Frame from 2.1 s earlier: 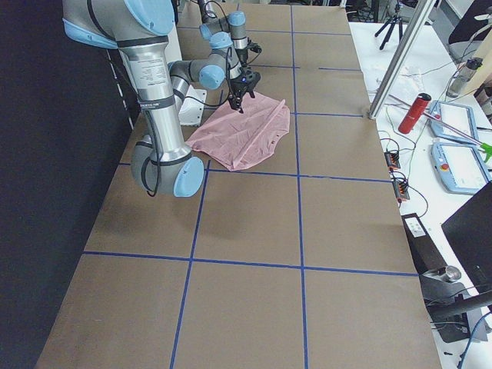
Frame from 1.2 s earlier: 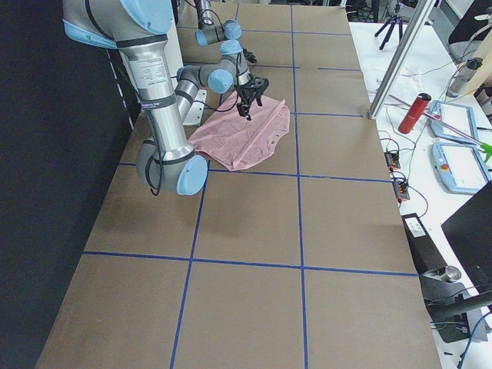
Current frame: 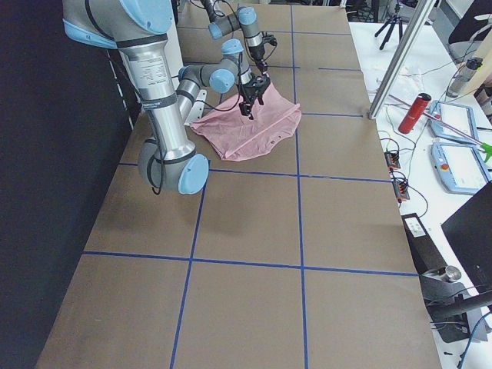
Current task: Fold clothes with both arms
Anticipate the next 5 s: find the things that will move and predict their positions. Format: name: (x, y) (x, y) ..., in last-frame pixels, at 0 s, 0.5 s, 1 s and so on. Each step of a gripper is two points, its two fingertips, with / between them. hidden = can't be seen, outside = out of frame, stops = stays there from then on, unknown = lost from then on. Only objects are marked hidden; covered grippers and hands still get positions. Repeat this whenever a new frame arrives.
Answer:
pink shirt: (251, 125) (262, 121) (273, 118) (282, 115) stops
robot's left gripper: (266, 79)/(266, 79) (310, 85)/(310, 85) (323, 87)/(324, 88) (318, 77)/(321, 79) (314, 69)/(317, 70) (314, 68)/(317, 70) (314, 68)/(317, 70) (314, 68)/(317, 70) (314, 67)/(317, 69) (311, 63)/(315, 64) (311, 63)/(314, 64)
robot's right gripper: (262, 106)/(253, 119) (262, 103)/(254, 118) (262, 103)/(255, 117) (256, 104)/(249, 119) (242, 110)/(238, 122) (238, 117)/(236, 128) (236, 121)/(235, 132) (236, 128)/(236, 139) (239, 136)/(240, 147) (254, 120)/(255, 131) (256, 123)/(256, 133)

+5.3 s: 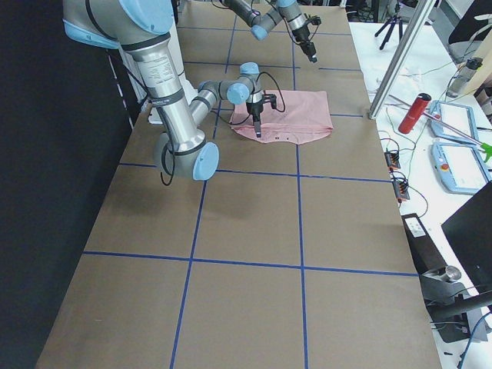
robot's left gripper: (311, 63)/(314, 64) (311, 63)/(314, 64) (312, 61)/(315, 62) (312, 60)/(315, 61) (311, 61)/(315, 62) (311, 61)/(315, 62) (311, 61)/(314, 61) (283, 66)/(287, 66) (247, 80)/(252, 81) (232, 86)/(237, 88) (229, 89)/(235, 92)
robot's right gripper: (257, 126)/(258, 136) (267, 138)/(269, 148) (265, 120)/(261, 132) (251, 116)/(243, 126) (245, 123)/(236, 132) (243, 127)/(236, 133) (239, 128)/(238, 128) (237, 123)/(237, 123) stops

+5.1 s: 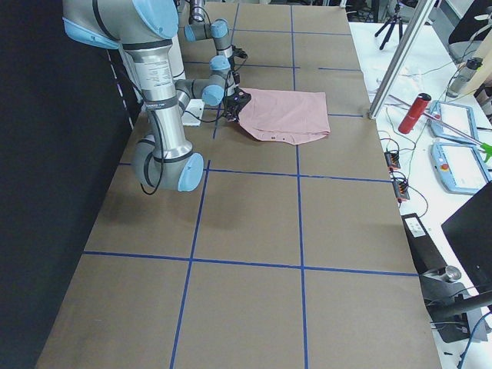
robot's left gripper: (230, 89)/(236, 92) (233, 88)/(239, 91) (233, 89)/(239, 92) (235, 92)/(237, 93) (237, 86)/(237, 86) (241, 67)/(241, 67) (276, 68)/(276, 68) (287, 76)/(287, 76) (309, 84)/(311, 86) (318, 75)/(324, 80) (289, 80)/(294, 84)
robot's right gripper: (238, 122)/(237, 122) (238, 122)/(237, 122) (238, 122)/(237, 122) (239, 122)/(238, 122) (239, 119)/(239, 120) (244, 101)/(243, 102) (278, 98)/(277, 99) (293, 107)/(292, 107) (315, 121)/(313, 124) (335, 111)/(328, 124) (326, 108)/(319, 123)

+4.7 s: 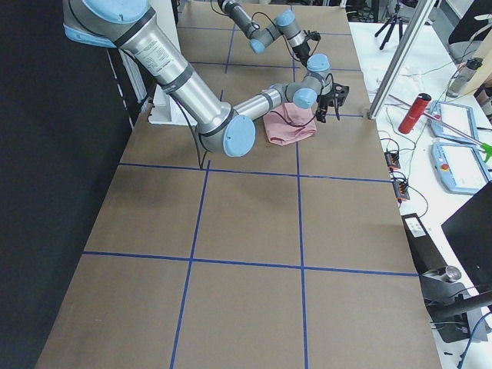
robot's left gripper: (309, 74)/(315, 77) (276, 90)/(278, 92) (276, 93)/(276, 93) (281, 95)/(281, 95) (279, 95)/(279, 95) (275, 97)/(275, 97) (277, 95)/(277, 95) (283, 94)/(283, 94) (292, 93)/(292, 93) (304, 71)/(304, 71) (312, 38)/(312, 38)
robot's right gripper: (331, 107)/(323, 122) (324, 109)/(317, 124) (321, 111)/(315, 126) (320, 111)/(313, 126) (318, 111)/(312, 126) (318, 111)/(311, 126) (317, 111)/(311, 126) (317, 111)/(310, 126) (317, 111)/(310, 126) (327, 118)/(320, 134) (341, 146)/(336, 165)

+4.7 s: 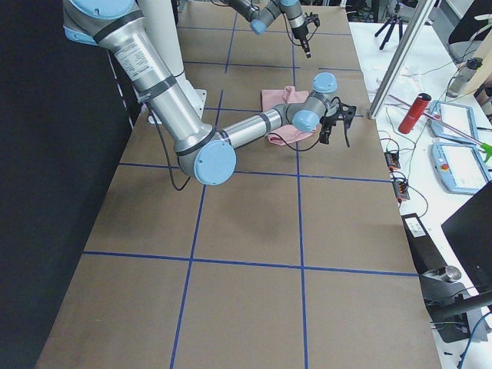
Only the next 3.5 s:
robot's left gripper: (308, 57)/(308, 57) (314, 21)/(314, 21) outside outside outside outside/(282, 0) stops
robot's right gripper: (334, 128)/(328, 145) (339, 163)/(336, 184) (320, 212)/(325, 237) (285, 222)/(290, 248) (277, 223)/(281, 249) stops

